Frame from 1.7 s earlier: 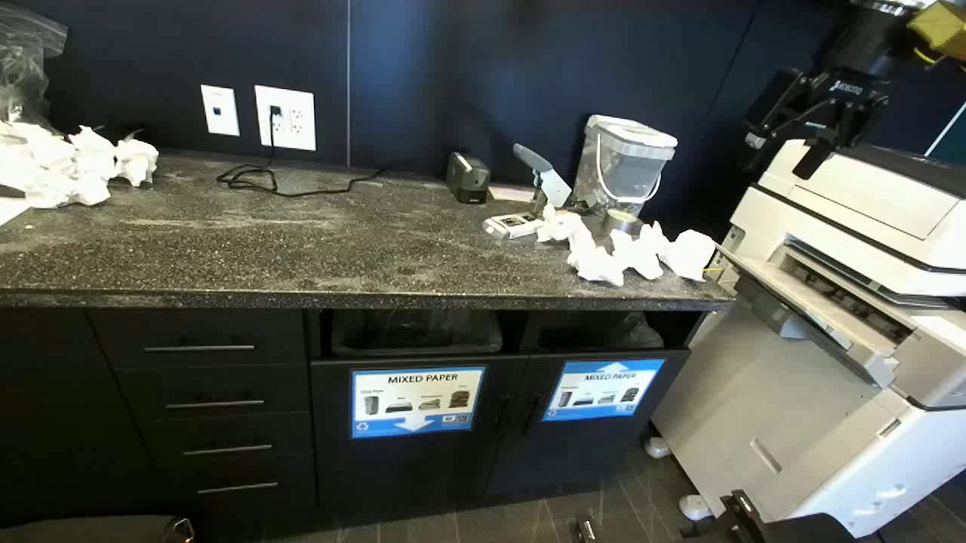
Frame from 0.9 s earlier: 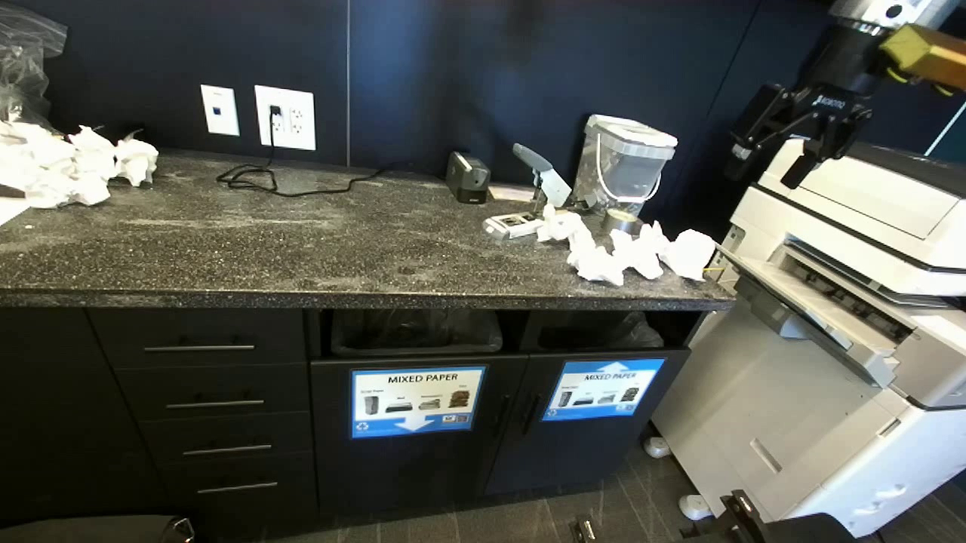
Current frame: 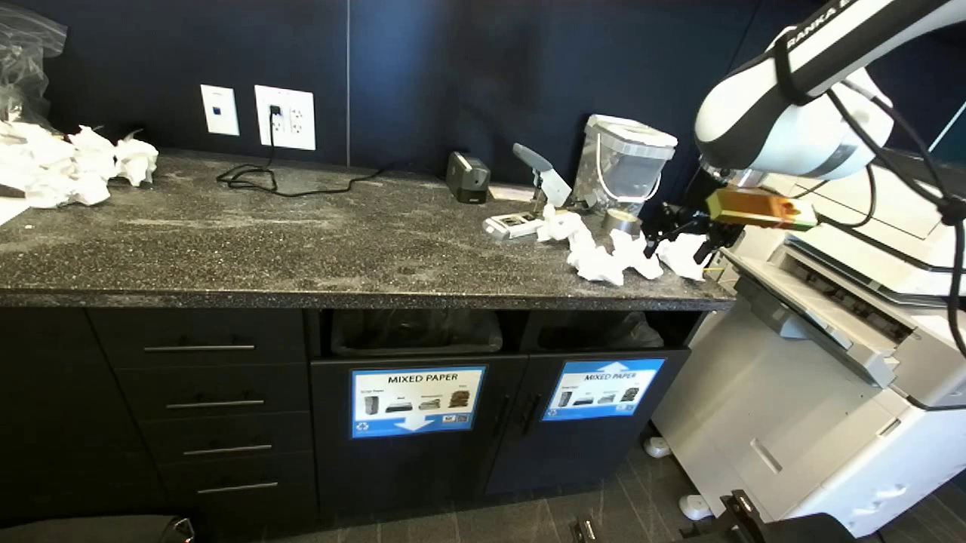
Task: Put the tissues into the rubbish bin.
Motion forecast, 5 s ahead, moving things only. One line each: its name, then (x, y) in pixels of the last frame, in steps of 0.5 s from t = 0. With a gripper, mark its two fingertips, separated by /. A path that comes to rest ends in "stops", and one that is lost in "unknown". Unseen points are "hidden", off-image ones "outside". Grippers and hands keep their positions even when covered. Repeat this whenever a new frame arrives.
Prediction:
gripper: (695, 259)/(649, 255) (679, 263)/(638, 256) (655, 247)/(618, 238) (637, 253)/(602, 243) (622, 257)/(588, 248) (614, 269)/(580, 261) (608, 275)/(575, 270) (606, 276)/(573, 273) (605, 277)/(573, 274) (601, 277)/(583, 276) (591, 277)/(586, 277)

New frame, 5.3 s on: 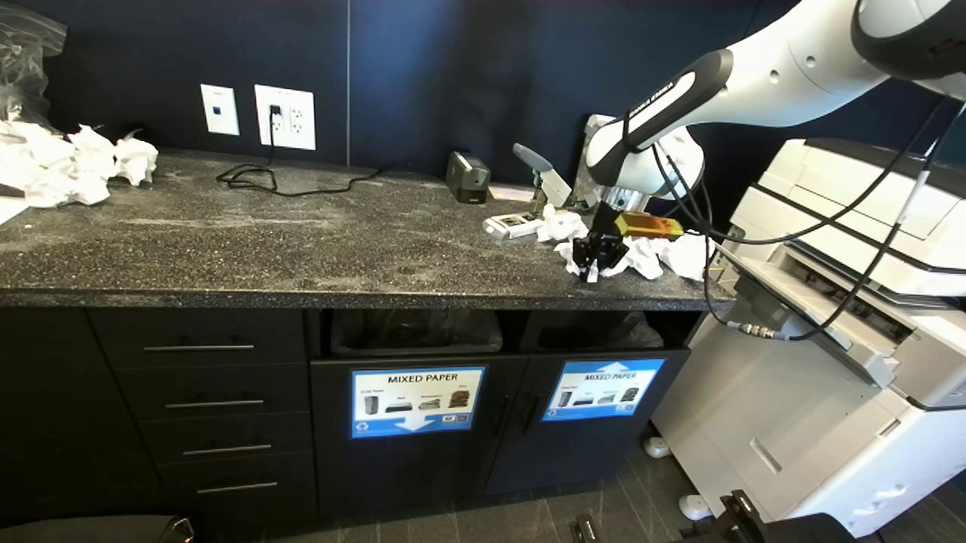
crumpled white tissue: (592, 259) (596, 268) (609, 290) (611, 317) (596, 332) (593, 332) (590, 332) (591, 331) (596, 327) hidden hidden
gripper: (590, 280)/(584, 280) (597, 289)/(590, 290) (612, 312)/(605, 313) (611, 340)/(603, 341) (592, 356)/(585, 357) (583, 366)/(575, 366) (584, 355)/(576, 355) (581, 350)/(575, 350) (585, 339)/(579, 339) (593, 336)/(582, 335) (601, 336)/(572, 334)

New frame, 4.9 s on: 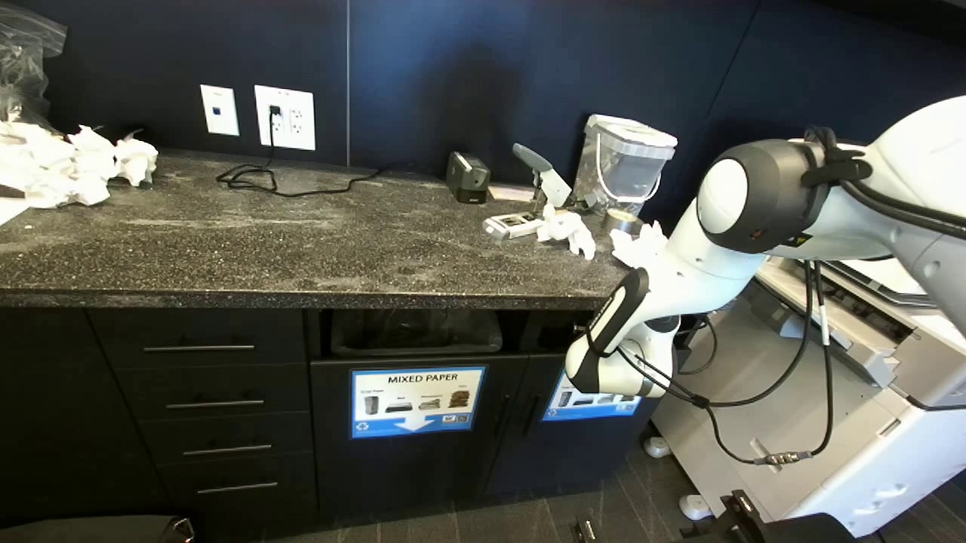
gripper: (601, 336)/(573, 334) (599, 336)/(566, 335) (608, 334)/(575, 336) (635, 301)/(601, 305) (649, 228)/(616, 234) (614, 208)/(589, 218) (592, 204)/(577, 222) (574, 210)/(567, 232) (564, 215)/(560, 239) (558, 222)/(556, 242) (556, 231)/(556, 237)

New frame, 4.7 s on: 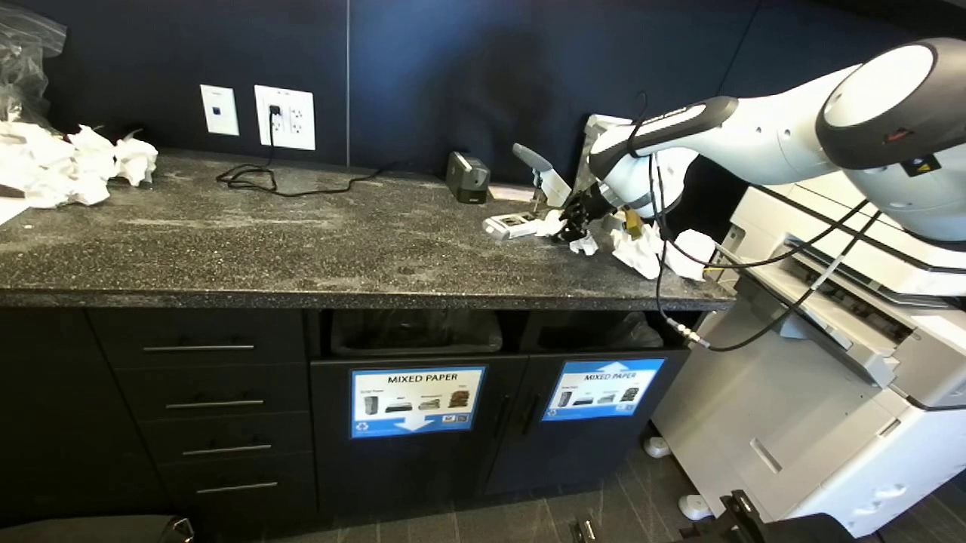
crumpled white tissue: (566, 232) (566, 235) (568, 240) (566, 244) (570, 248) (575, 254) (581, 264) (591, 284) (602, 316) (597, 331) (590, 345)
gripper: (556, 227)/(555, 240) (559, 237)/(559, 241) (561, 246)/(561, 249) (558, 255)/(558, 257) (566, 254)/(564, 255) (575, 264)/(573, 265) (581, 270)/(577, 271) (599, 292)/(595, 292) (609, 318)/(603, 318) (600, 341)/(594, 341) (596, 358)/(590, 357)

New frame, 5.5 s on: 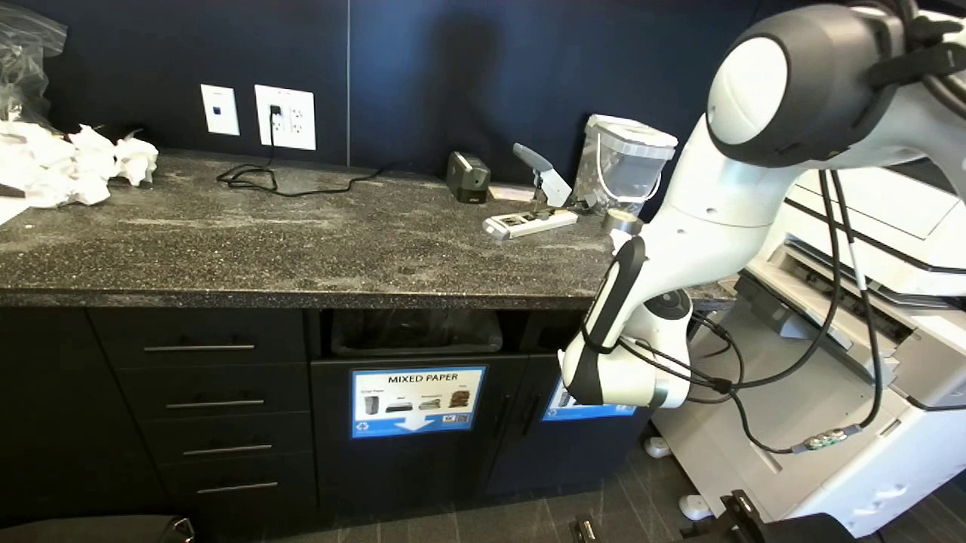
crumpled white tissue: (583, 357) (581, 348) (580, 338) (578, 336) (575, 335) (573, 337) hidden hidden hidden hidden hidden
gripper: (594, 359)/(590, 358) (590, 347)/(585, 346) (590, 336)/(586, 335) (588, 334)/(584, 332) (592, 335)/(579, 330) (599, 335)/(569, 325) (597, 327)/(566, 317) (594, 328)/(563, 319) (596, 342)/(563, 338) (623, 322)/(588, 324) (663, 269)/(627, 274)

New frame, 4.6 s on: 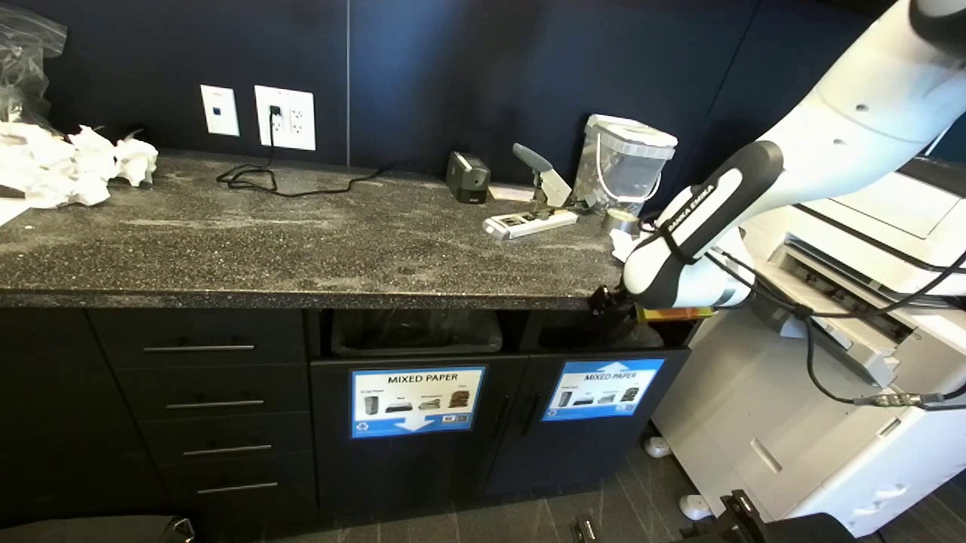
crumpled white tissue: (640, 250) (640, 250) (640, 250) (640, 250) (639, 251) (635, 251) (632, 250) (630, 249) (628, 249) (619, 252) (623, 265)
gripper: (630, 314)/(595, 317) (672, 257)/(635, 262) (692, 232)/(656, 237) (668, 246)/(635, 249) (666, 250)/(634, 254) (659, 256)/(629, 259) (654, 257)/(625, 260) (643, 260)/(627, 261) (634, 262)/(630, 262) (627, 266)/(622, 267) (632, 280)/(627, 281)

